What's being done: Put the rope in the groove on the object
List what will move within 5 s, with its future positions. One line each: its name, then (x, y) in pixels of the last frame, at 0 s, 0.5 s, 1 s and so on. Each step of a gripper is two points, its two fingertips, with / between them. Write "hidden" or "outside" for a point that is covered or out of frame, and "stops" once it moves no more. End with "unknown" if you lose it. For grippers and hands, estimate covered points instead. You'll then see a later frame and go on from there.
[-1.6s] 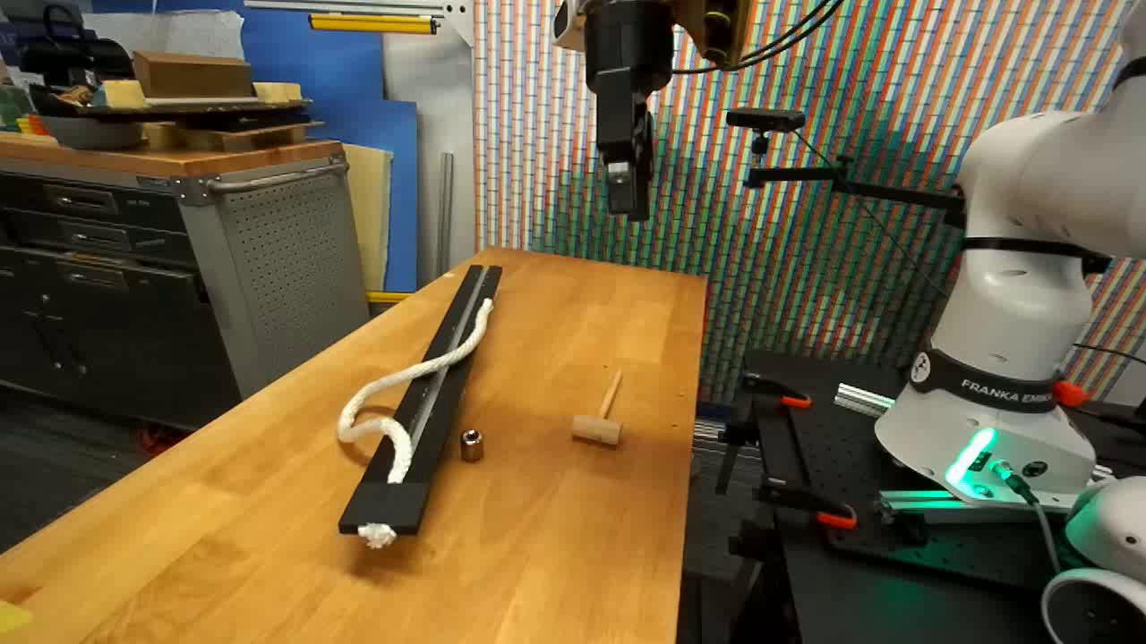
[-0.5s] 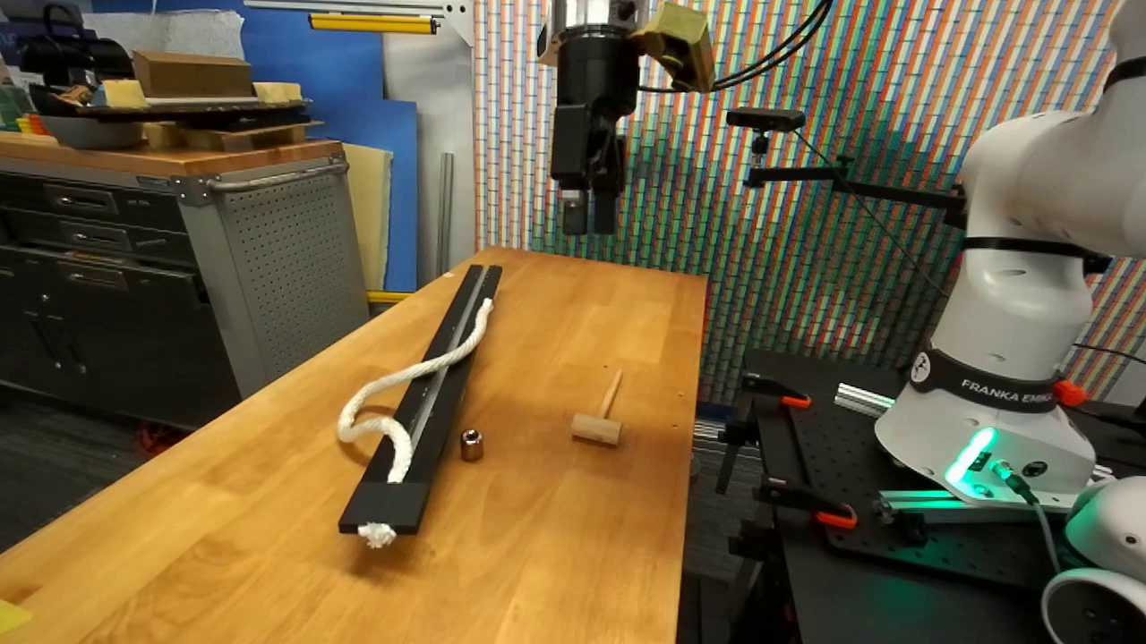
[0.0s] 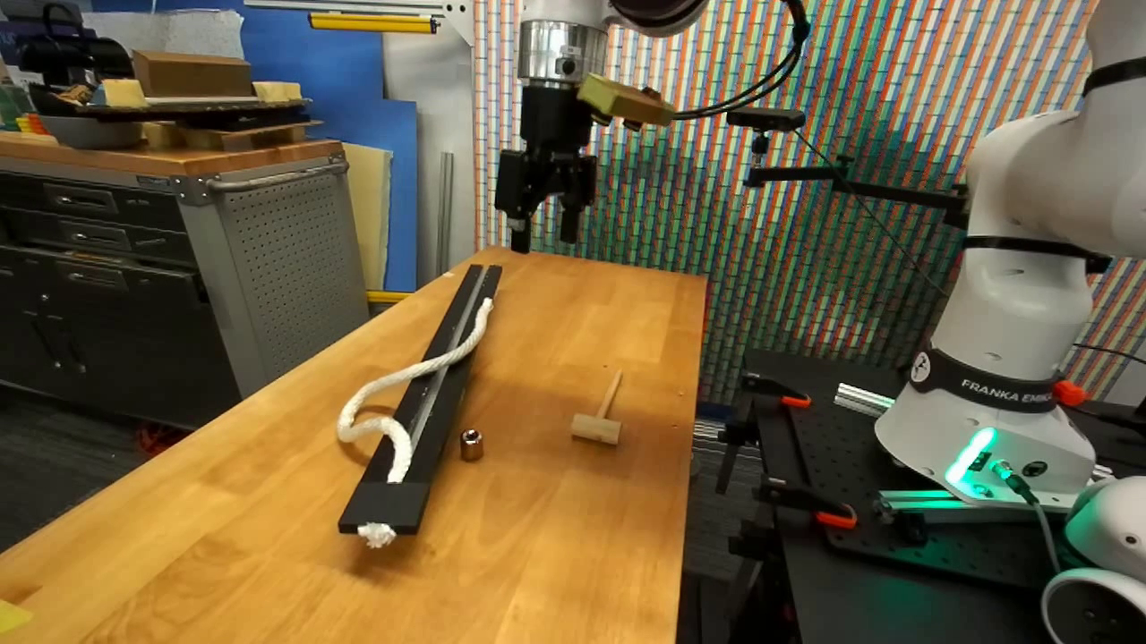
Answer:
white rope: (399, 404) (399, 404) (399, 404) (399, 404) (399, 404) (399, 404) (399, 404) (397, 402) (397, 399) (407, 389) (421, 377)
gripper: (567, 242)/(524, 253) (530, 253)/(473, 261) (520, 273)/(462, 278) (512, 289)/(456, 291) (509, 297)/(454, 296) (505, 300)/(458, 297) (490, 314)/(474, 314) (482, 314)/(476, 314) (466, 282)/(460, 282) (480, 251)/(475, 250) (497, 234)/(492, 233)

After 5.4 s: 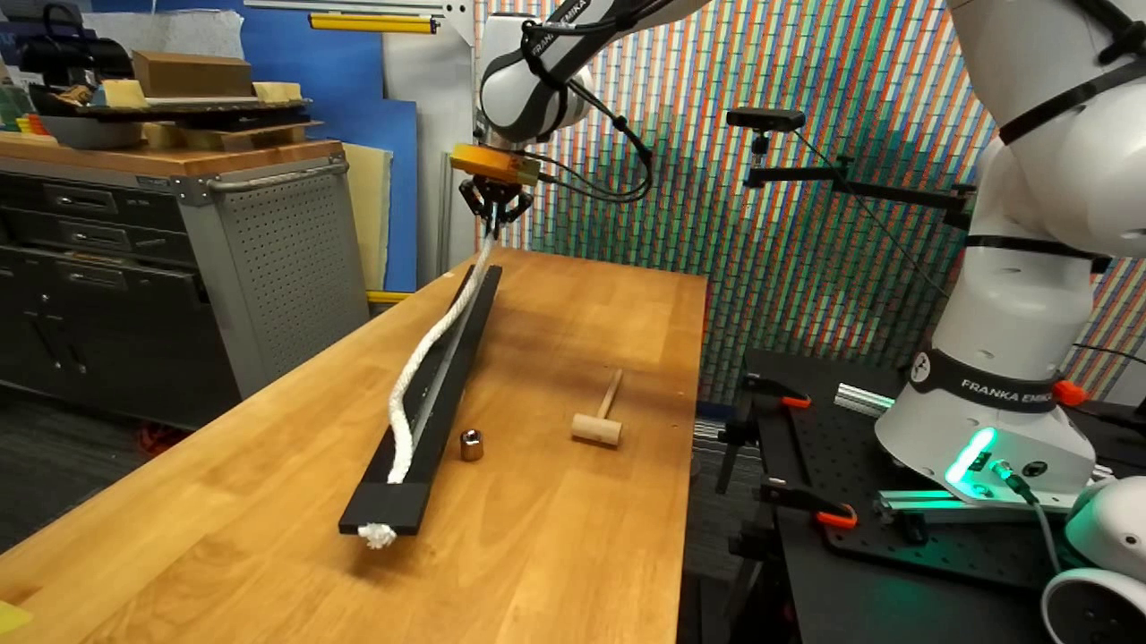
gripper: (495, 237)/(490, 236) (496, 239)/(492, 237) (501, 237)/(496, 236) (487, 252)/(482, 251) (499, 262)/(494, 261) (496, 274)/(491, 273) stops

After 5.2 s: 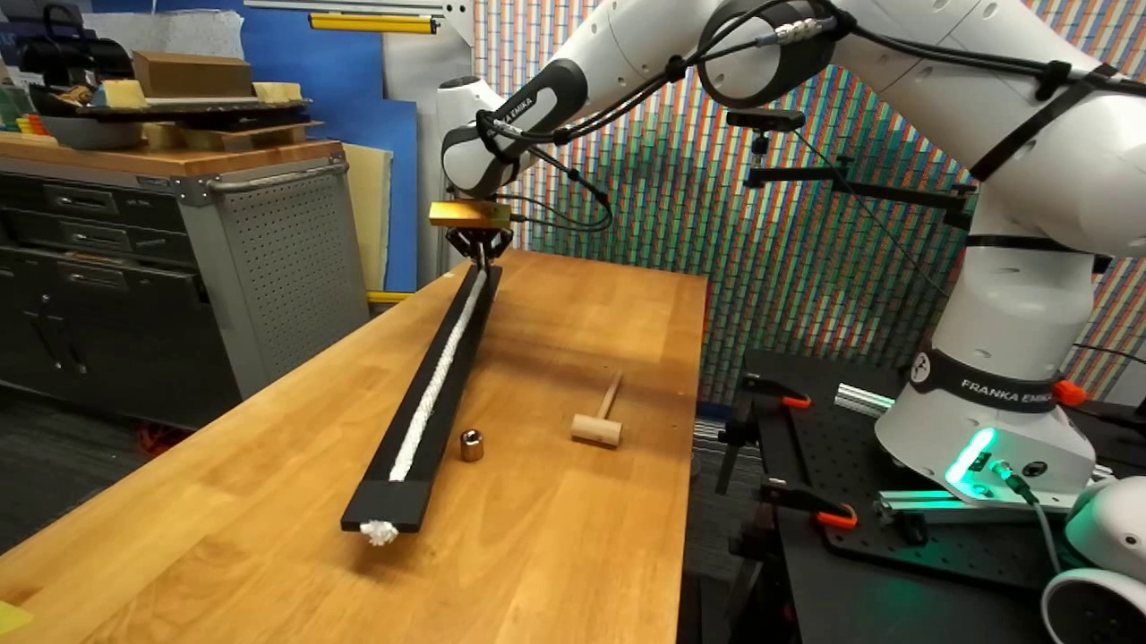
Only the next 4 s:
gripper: (488, 271)/(483, 271) (494, 270)/(479, 269) (505, 261)/(466, 260) (501, 254)/(460, 252) (489, 241)/(446, 237) (466, 240)/(418, 236) (460, 248)/(407, 247) stops

